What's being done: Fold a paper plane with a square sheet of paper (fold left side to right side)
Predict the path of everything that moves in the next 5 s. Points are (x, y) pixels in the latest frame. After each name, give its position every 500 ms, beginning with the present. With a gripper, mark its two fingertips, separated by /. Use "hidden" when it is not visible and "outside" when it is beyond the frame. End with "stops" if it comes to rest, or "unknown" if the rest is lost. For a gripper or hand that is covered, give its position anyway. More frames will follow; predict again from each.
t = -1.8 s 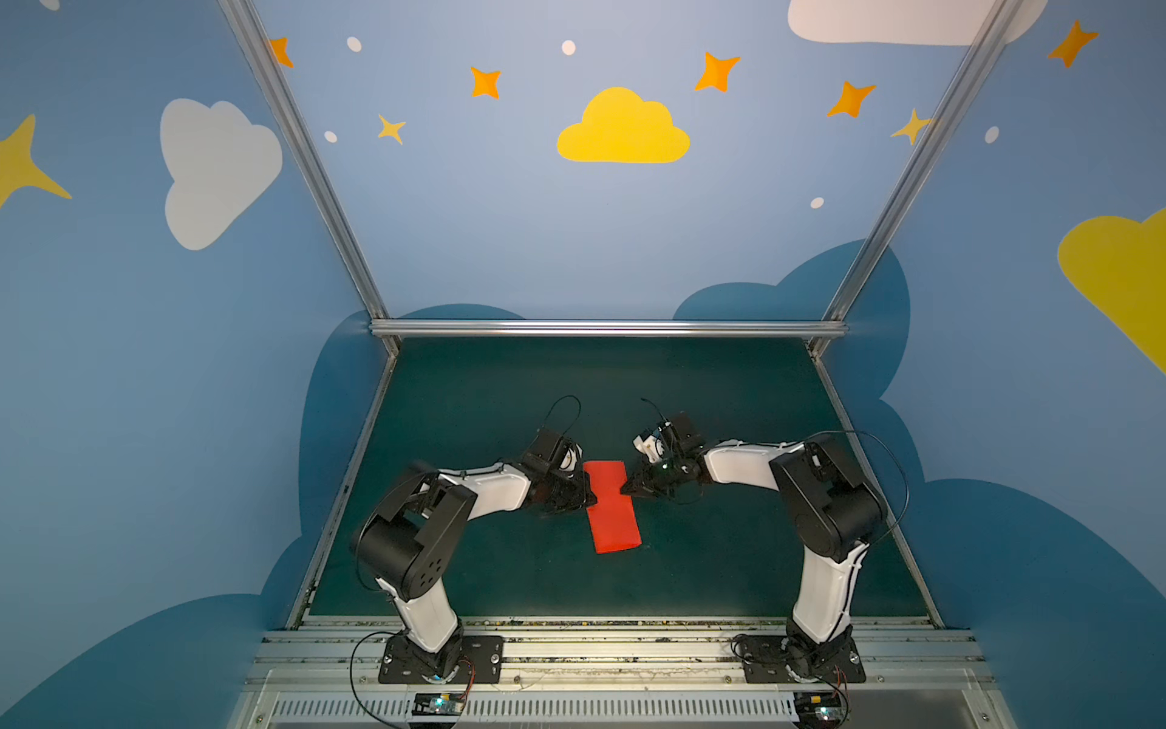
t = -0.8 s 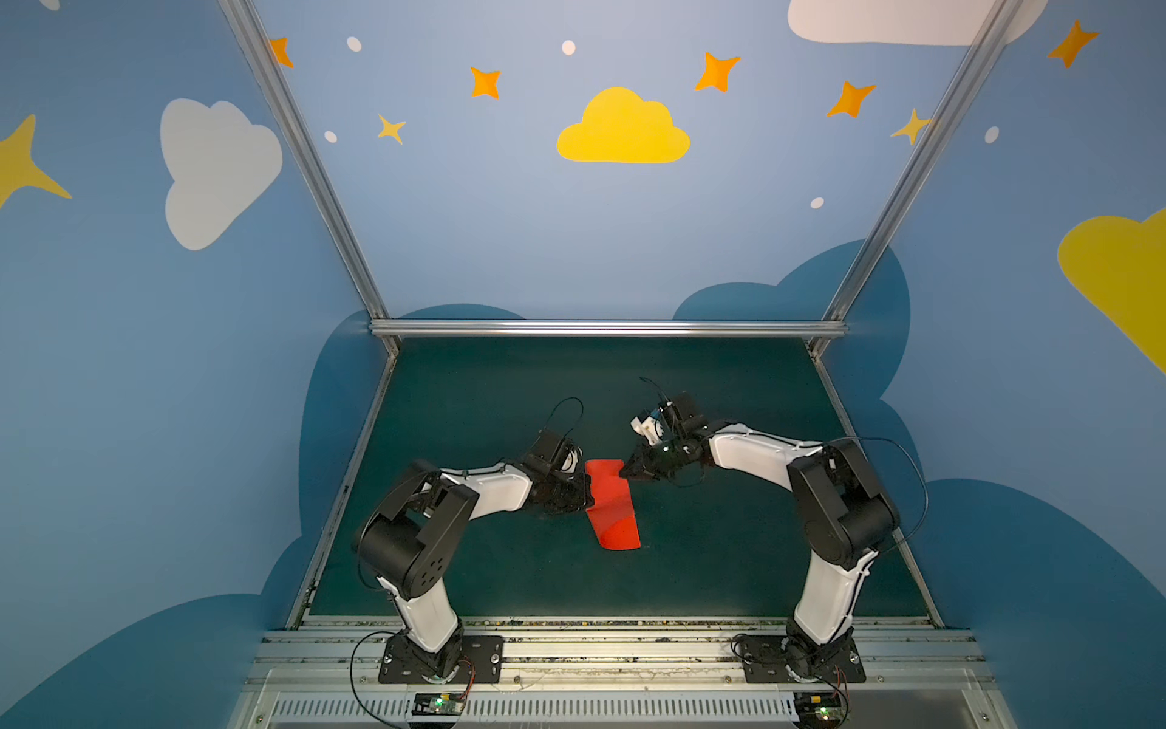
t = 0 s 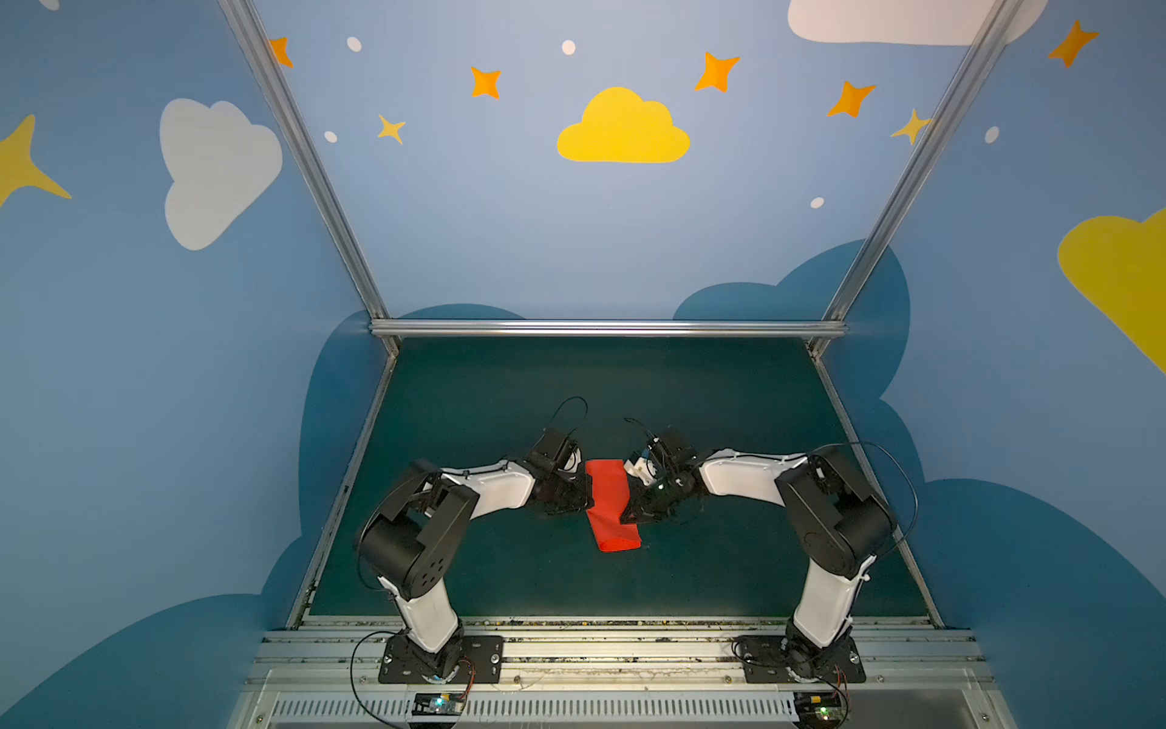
left gripper: (594, 505)/(594, 499) (598, 517)/(598, 512) (599, 529)/(599, 523) (597, 489)/(597, 483) (590, 491)/(590, 486) (589, 476)/(589, 471) (588, 469)/(588, 464) (591, 473)/(591, 467) (593, 482)/(593, 476) stops

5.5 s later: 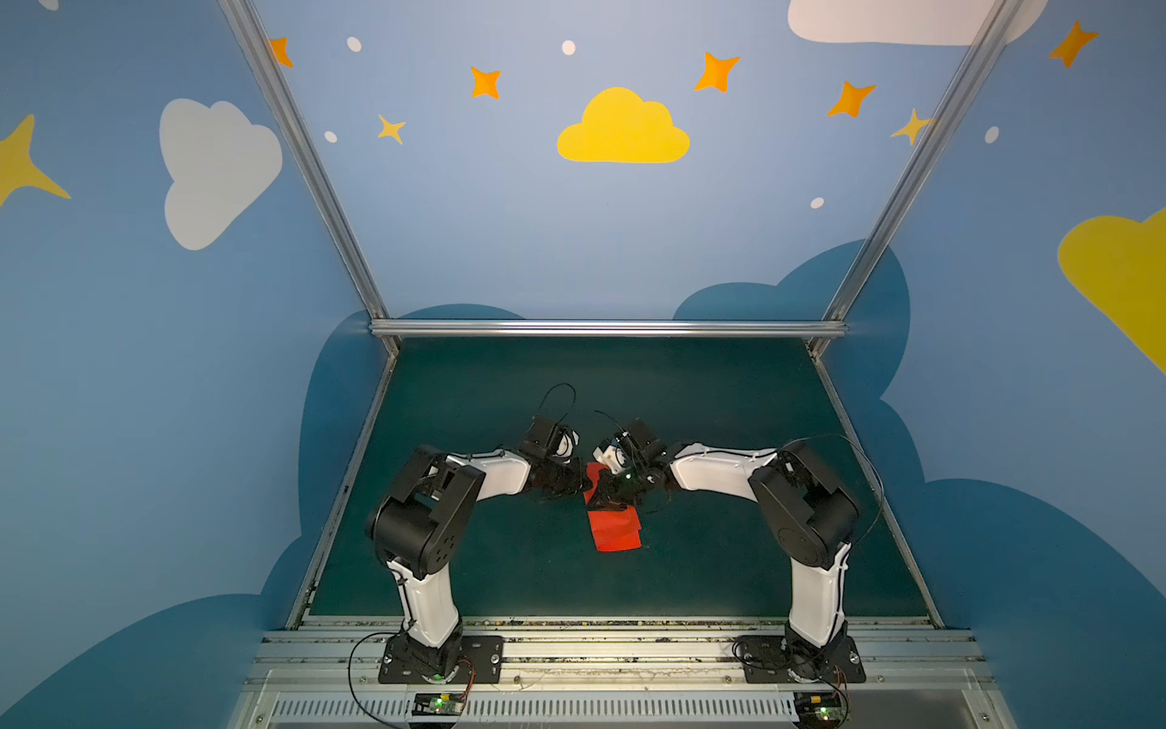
left gripper: (592, 487)/(592, 481) (593, 487)/(593, 481) (594, 487)/(594, 481) (594, 487)/(594, 481) (594, 487)/(594, 481) (594, 487)/(594, 481) (591, 482)/(591, 477) (580, 461)/(580, 455) (589, 479)/(589, 474) (595, 509)/(595, 504) (591, 502)/(591, 496)
right gripper: (587, 505)/(588, 508) (586, 509)/(587, 513) (586, 519)/(588, 523) (590, 538)/(591, 541) stops

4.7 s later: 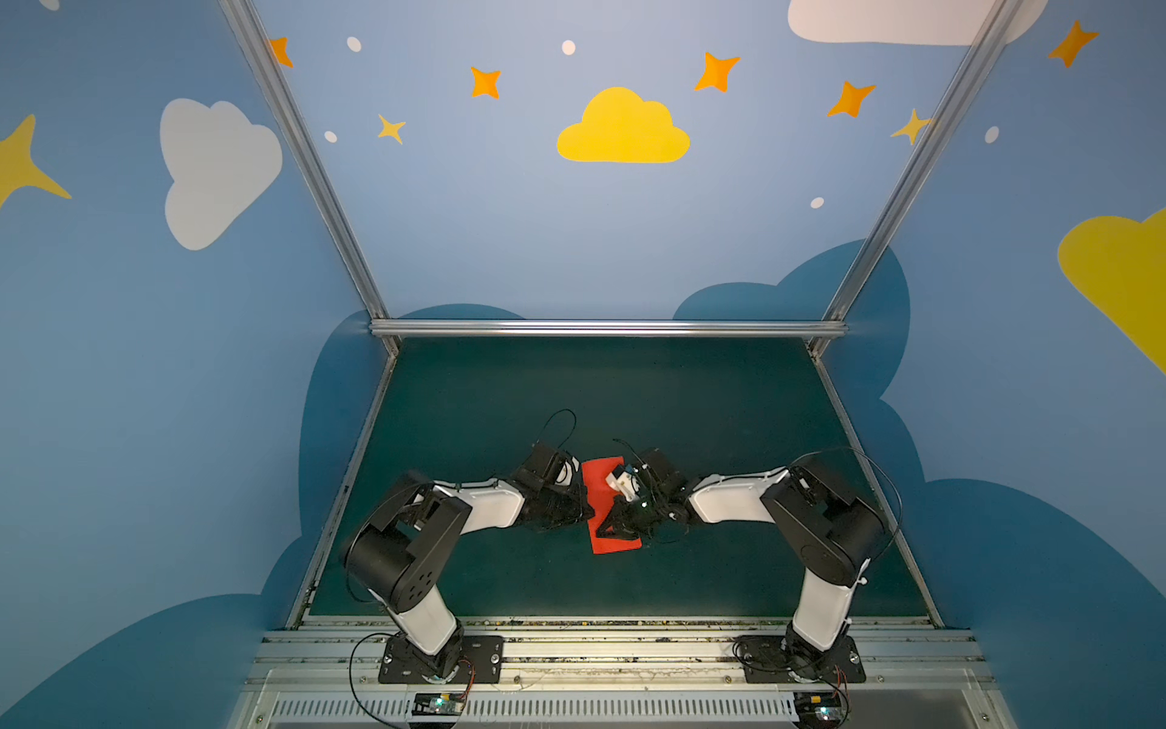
left gripper: (594, 516)/(594, 510) (590, 495)/(590, 489) (585, 473)/(585, 468) (585, 473)/(585, 468) (590, 484)/(590, 478) (594, 492)/(594, 487) (594, 492)/(594, 487) (595, 490)/(595, 485) (602, 477)/(602, 471) (591, 472)/(591, 466) (586, 480)/(586, 474)
right gripper: (596, 532)/(598, 536) (596, 532)/(598, 536) (596, 532)/(598, 536) (596, 532)/(598, 536) (596, 532)/(598, 536) (593, 530)/(595, 534) (589, 531)/(591, 534) (602, 550)/(606, 555) (645, 516)/(661, 527) (643, 517)/(660, 531) (634, 528)/(651, 539)

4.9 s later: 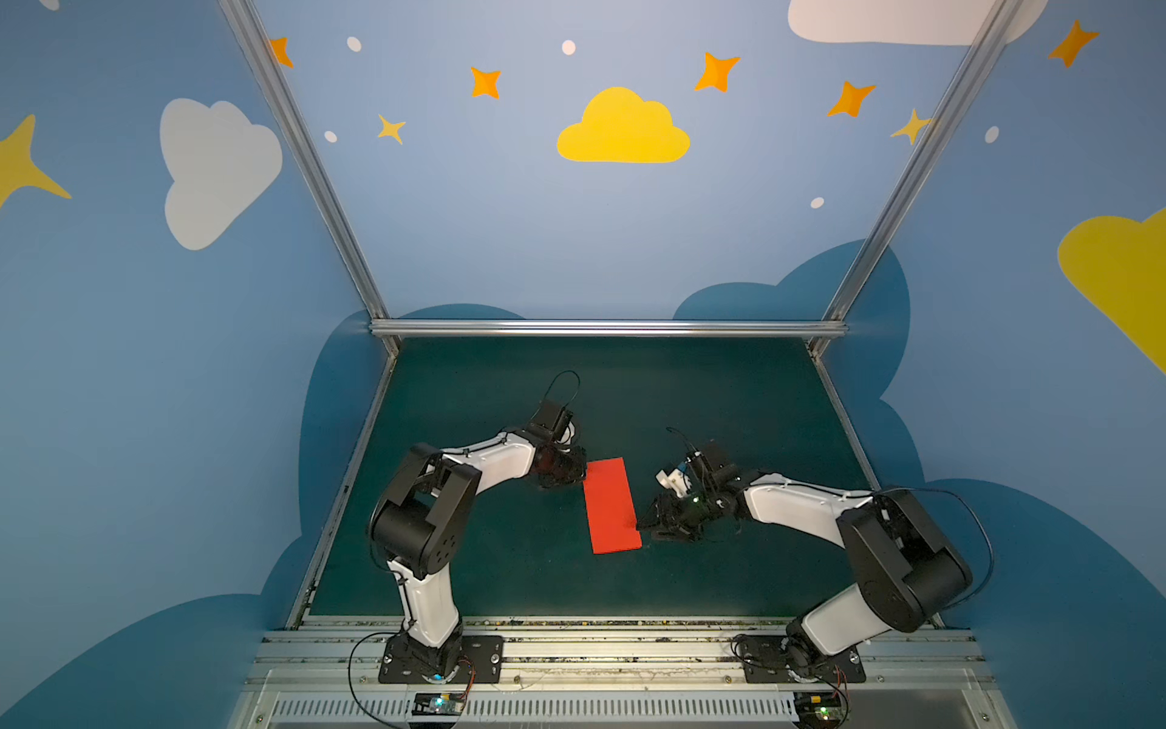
left gripper: (587, 479)/(587, 474) (585, 481)/(585, 476) (585, 482)/(585, 477) (585, 483)/(585, 477) (593, 482)/(593, 476) (598, 493)/(598, 488) stops
right gripper: (636, 527)/(652, 538) (627, 532)/(645, 543) (627, 530)/(641, 541) (629, 531)/(636, 537) (630, 532)/(634, 536) (630, 535)/(633, 538) (623, 529)/(624, 533) (612, 520)/(614, 524) (603, 513)/(605, 517) stops

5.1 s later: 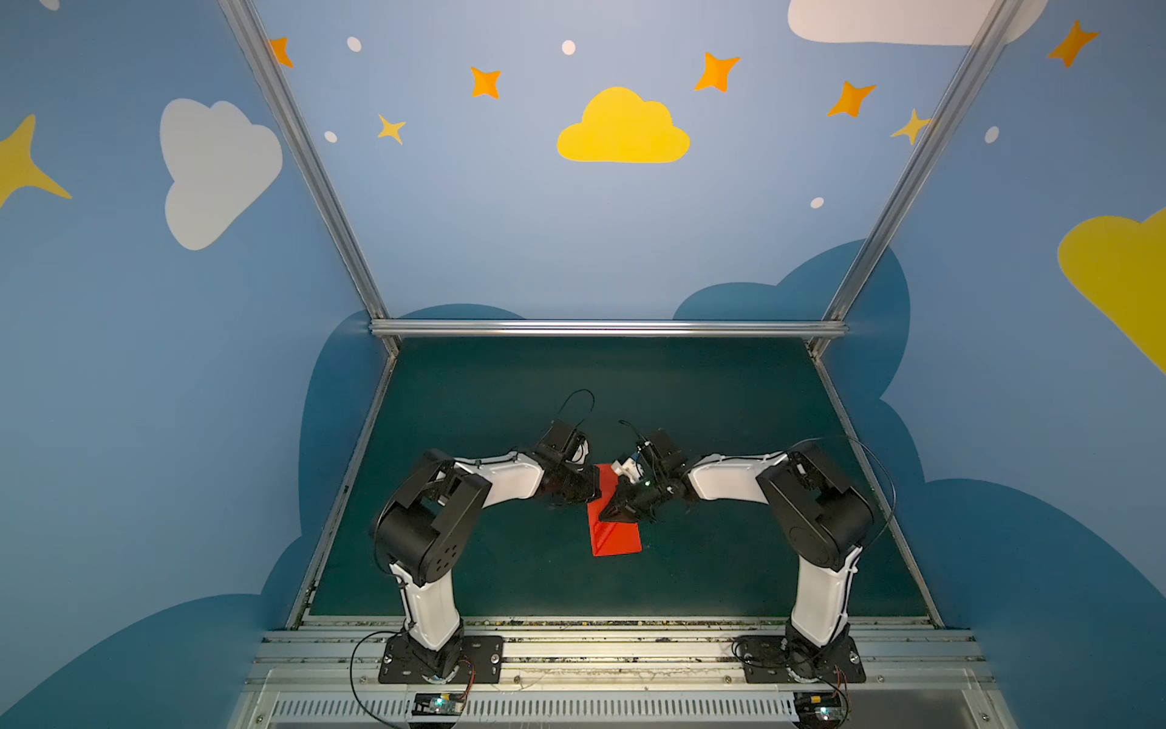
left gripper: (601, 498)/(601, 492) (601, 498)/(601, 492) (601, 498)/(601, 492) (601, 498)/(601, 492) (589, 490)/(589, 484) (590, 512)/(590, 507) (600, 531)/(600, 525) (607, 532)/(607, 526) (605, 538)/(605, 533) (599, 555)/(599, 549) (605, 543)/(605, 538)

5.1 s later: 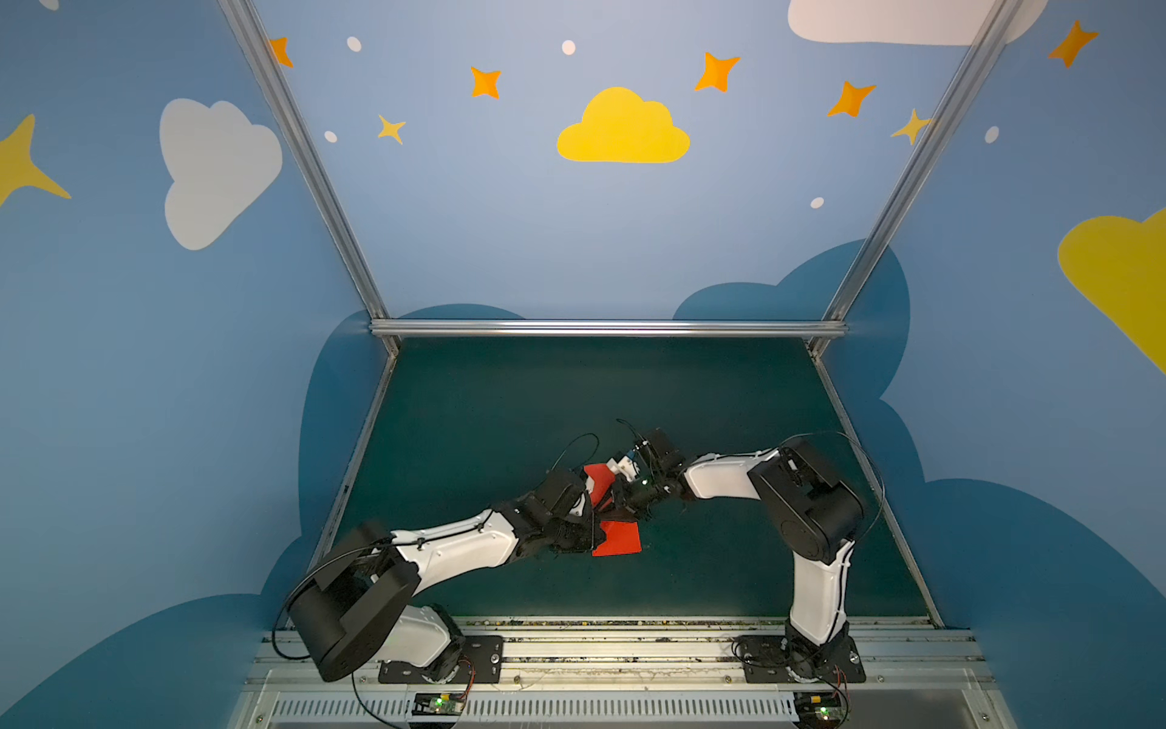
right gripper: (592, 512)/(603, 521) (593, 511)/(604, 521) (598, 506)/(609, 515) (605, 505)/(613, 510) (604, 519)/(609, 523) (606, 529)/(609, 532) (629, 508)/(632, 512) (636, 494)/(640, 498) (629, 497)/(633, 501) (621, 504)/(624, 509) (616, 508)/(619, 514)

